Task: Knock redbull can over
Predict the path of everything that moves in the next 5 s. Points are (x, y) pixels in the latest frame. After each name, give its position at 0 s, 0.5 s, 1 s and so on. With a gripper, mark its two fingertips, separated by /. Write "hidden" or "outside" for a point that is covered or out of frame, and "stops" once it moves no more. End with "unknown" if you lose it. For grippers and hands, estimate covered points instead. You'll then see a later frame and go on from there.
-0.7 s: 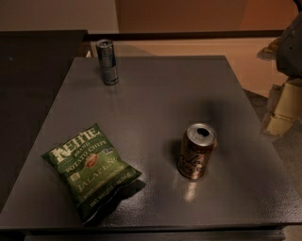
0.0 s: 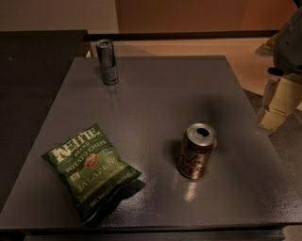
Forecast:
robot gripper: (262, 129)/(258, 52) (236, 111)/(241, 44) (209, 93)/(225, 36) (185, 81)/(207, 33) (164, 76)/(187, 34) (145, 75)/(167, 37) (126, 73)/(147, 40) (114, 77)/(133, 44) (107, 76)/(124, 45) (99, 72)/(116, 43) (96, 65)/(111, 40)

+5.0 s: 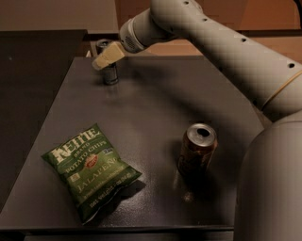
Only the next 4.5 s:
slim silver and blue Red Bull can: (108, 62) (109, 61) (115, 57) (125, 52) (135, 48) (149, 57) (155, 69) (158, 78) (158, 85) (158, 91)
robot gripper: (96, 65)/(111, 40) (100, 58)/(108, 44) (107, 52)/(111, 42) (116, 47)/(117, 37) (124, 41)/(123, 31) (139, 55)/(135, 44) (147, 70)/(144, 58) (149, 82)/(147, 69) (152, 91)/(148, 73) (154, 97)/(149, 74)

